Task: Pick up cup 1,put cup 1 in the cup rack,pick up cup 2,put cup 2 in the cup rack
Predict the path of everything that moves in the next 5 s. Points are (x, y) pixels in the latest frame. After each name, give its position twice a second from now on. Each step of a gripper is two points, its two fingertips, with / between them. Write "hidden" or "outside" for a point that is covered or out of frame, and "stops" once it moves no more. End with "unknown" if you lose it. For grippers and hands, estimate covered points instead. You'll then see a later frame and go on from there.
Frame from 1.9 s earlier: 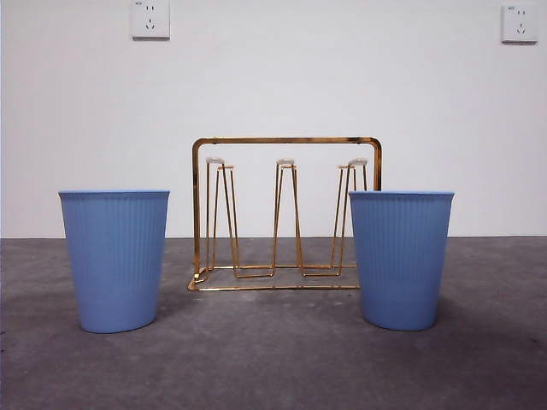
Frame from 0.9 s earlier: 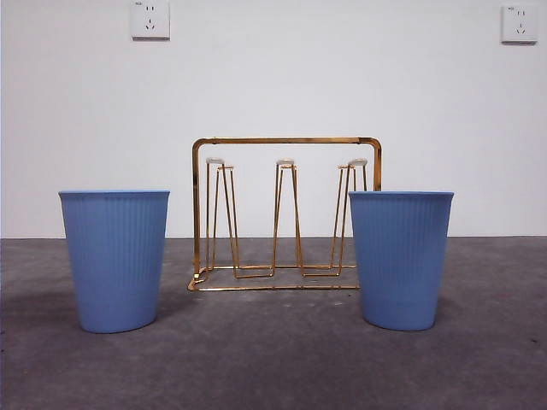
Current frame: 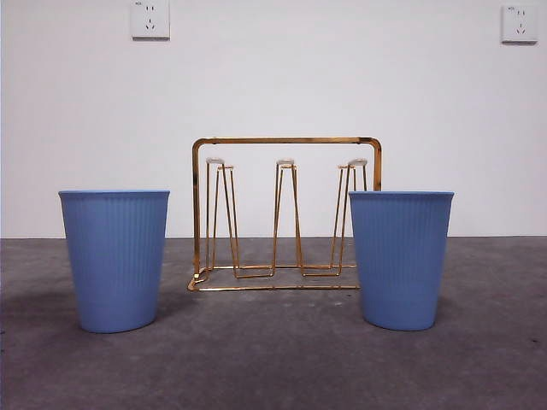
blue ribbed cup: (401, 257) (401, 257) (401, 257) (401, 257) (401, 257) (394, 252) (378, 193) hidden hidden hidden hidden
right gripper: outside outside outside (410, 166)/(485, 188) (409, 210)/(458, 221) (414, 224)/(435, 231) (407, 185)/(416, 189) outside outside outside outside

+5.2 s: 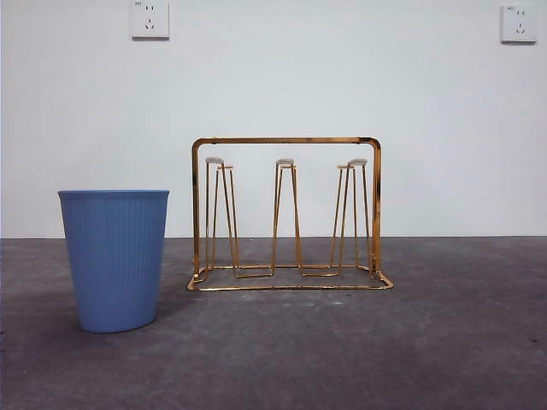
blue ribbed cup: hidden hidden hidden hidden hidden hidden hidden (364, 5) (374, 44) (356, 64) (349, 76)
left gripper: outside outside outside outside outside outside outside outside (346, 31)/(411, 11) (332, 58)/(390, 45) (326, 70)/(382, 59)

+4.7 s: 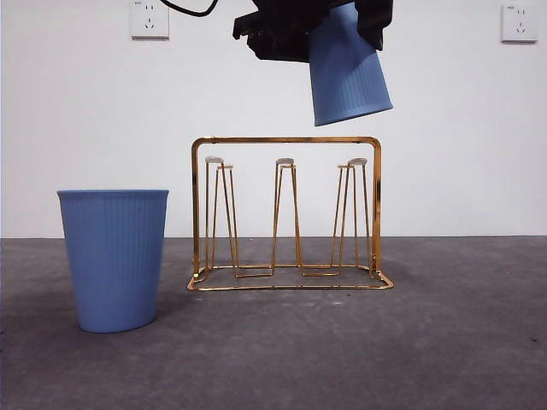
blue ribbed cup: (347, 67) (351, 81) (355, 104) (358, 146) (359, 184) (357, 200) (360, 204) (366, 206) (372, 208) (371, 207) (357, 206)
left gripper: (324, 62)/(380, 50) (328, 75)/(383, 65) (333, 96)/(387, 89) (338, 134)/(392, 134) (341, 169)/(395, 173) (339, 183)/(393, 188) (340, 187)/(395, 193) (342, 193)/(404, 197) (344, 202)/(415, 206) (342, 225)/(421, 229) (317, 199)/(399, 197)

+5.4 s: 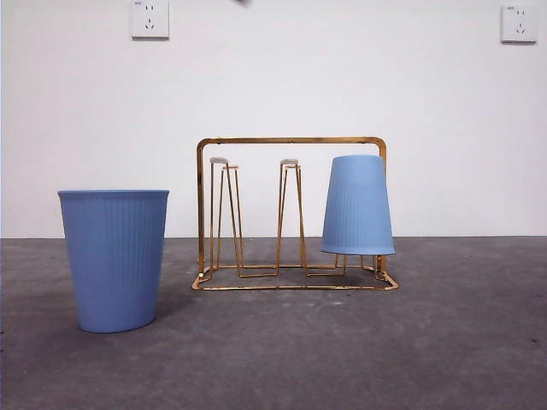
blue ribbed cup: (115, 257) (115, 257) (115, 257) (115, 257) (117, 257) (123, 251) (123, 193) (141, 15) hidden hidden hidden
right gripper: outside (197, 44)/(244, 81) (174, 101)/(221, 132) (149, 162)/(197, 186) (132, 196)/(177, 215) (155, 233)/(176, 244) (164, 190)/(171, 194) (174, 17)/(182, 22) outside outside outside

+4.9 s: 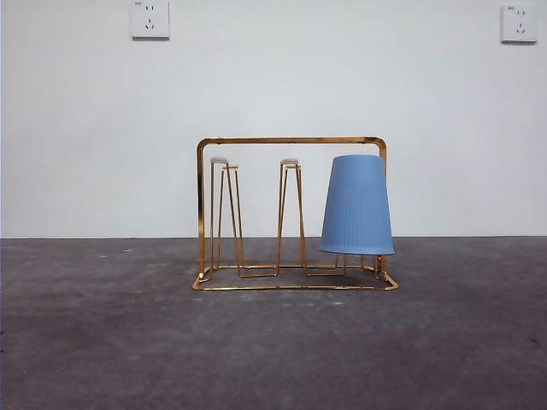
blue ribbed cup: hidden hidden hidden hidden hidden hidden hidden (202, 38) (219, 80) (215, 113) (217, 146)
left gripper: outside outside outside outside outside outside outside (174, 11)/(234, 0) (195, 62)/(252, 53) (195, 96)/(248, 90) (198, 128)/(250, 124)

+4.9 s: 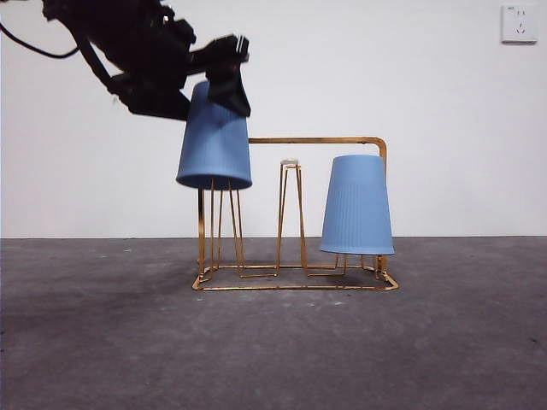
blue ribbed cup: (215, 138) (220, 174) (218, 195) (217, 205) stops
left gripper: (197, 120)/(249, 116) (202, 155)/(253, 154) (201, 176)/(252, 176) (192, 200)/(249, 200) (172, 210)/(239, 203) (142, 136)/(199, 116) (108, 33)/(144, 0) outside outside outside outside

